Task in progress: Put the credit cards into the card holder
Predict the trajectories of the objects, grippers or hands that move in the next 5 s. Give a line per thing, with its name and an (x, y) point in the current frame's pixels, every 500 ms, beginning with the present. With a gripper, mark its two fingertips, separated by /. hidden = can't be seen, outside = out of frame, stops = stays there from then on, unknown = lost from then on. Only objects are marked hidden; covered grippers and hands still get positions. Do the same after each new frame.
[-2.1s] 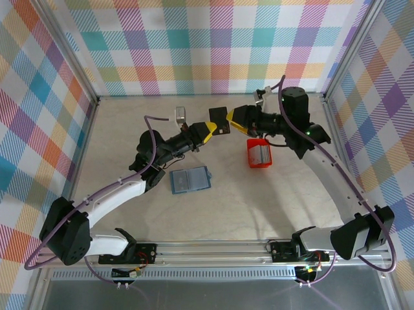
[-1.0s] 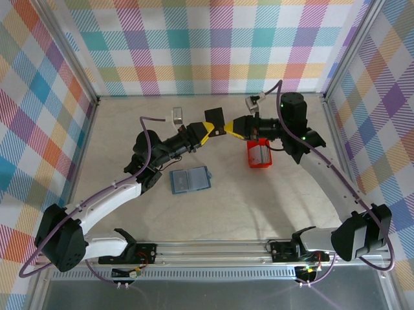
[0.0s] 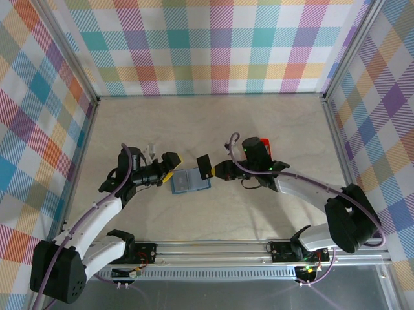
black credit card: (205, 167) (197, 174) (194, 176) (193, 177) (192, 177) (192, 178) (191, 179) (191, 180) (188, 180) (186, 180) (181, 181)
robot's left gripper: (172, 171)/(182, 160) (169, 179)/(181, 171) (169, 184)/(179, 177) (168, 185)/(175, 181) (169, 186)/(175, 183) stops
robot's right gripper: (213, 171)/(213, 171) (204, 177)/(204, 177) (200, 180)/(200, 180) (199, 180)/(199, 180) (198, 181)/(198, 181) (198, 182)/(198, 182) (198, 182)/(198, 182) (199, 185)/(199, 185) (196, 184)/(196, 184) (194, 185)/(194, 185) (189, 186)/(189, 186)

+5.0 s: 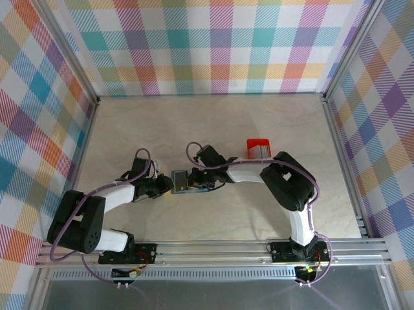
robot's right gripper: (189, 186)/(189, 186) (188, 187)/(188, 187) (185, 184)/(194, 185) (191, 176)/(201, 175) (194, 182)/(206, 180) stops

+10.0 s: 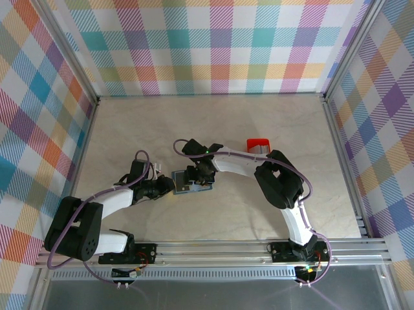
robot's left gripper: (172, 187)/(175, 186) (172, 188)/(175, 187) (170, 188)/(173, 187) (168, 189)/(171, 187) (167, 188)/(170, 186) (167, 188)/(169, 186) (167, 188)/(169, 186) (167, 189)/(169, 187) (169, 186)/(171, 184) (172, 172)/(175, 171) (180, 150)/(183, 149)
robot's right gripper: (189, 184)/(201, 184) (187, 183)/(197, 183) (184, 183)/(192, 182) (181, 183)/(189, 182) (178, 183)/(188, 182) (176, 183)/(187, 182) (175, 182)/(186, 181) (184, 181)/(195, 180) (192, 182)/(203, 180) (232, 147)/(245, 149) (258, 149)/(271, 151)

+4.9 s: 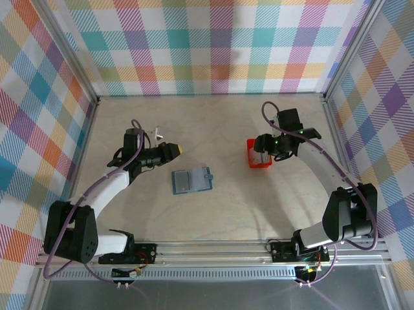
pale pink patterned card: (256, 155) (256, 155) (256, 155) (256, 155) (258, 155) (260, 153) (262, 150) (258, 134) (244, 122) (231, 117) (226, 116)
red card tray: (259, 153) (259, 153) (259, 153) (260, 153) (262, 153) (265, 152) (268, 150) stops
robot's left gripper: (179, 151)/(181, 150) (183, 144)/(186, 143) (187, 148)/(190, 147) (191, 153)/(197, 153) (190, 156)/(197, 156) (189, 157)/(197, 157) (190, 159)/(198, 160) (192, 151)/(199, 150) (195, 133)/(201, 129) (200, 125)/(203, 123) (214, 127)/(215, 127)
robot's right gripper: (257, 149)/(270, 150) (263, 152)/(276, 151) (256, 154)/(269, 152) (257, 154)/(270, 150) (262, 152)/(267, 150) (264, 148)/(264, 148) (261, 146)/(261, 146) (266, 126)/(266, 126) (250, 119)/(250, 119) (239, 113)/(239, 113) (234, 111)/(234, 111)

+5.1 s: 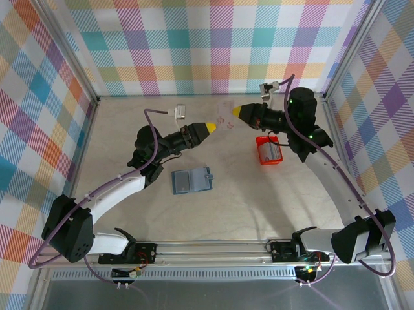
pale pink patterned card: (225, 116) (223, 118) (223, 117) (222, 118) (218, 137) (208, 161) (197, 174) (196, 178) stops
robot's left gripper: (214, 127)/(216, 126) (217, 127)/(217, 127) (217, 126)/(217, 126) (217, 127)/(217, 127) (191, 140)/(197, 134) (174, 167)/(185, 158) (169, 179)/(180, 171) (169, 185)/(181, 179) (170, 187)/(182, 182) stops
robot's right gripper: (234, 112)/(234, 112) (230, 113)/(231, 114) (231, 119)/(233, 121) (229, 124)/(229, 124) (228, 140)/(228, 140) (213, 167)/(213, 167) (202, 178)/(202, 178) (201, 183)/(201, 183) stops

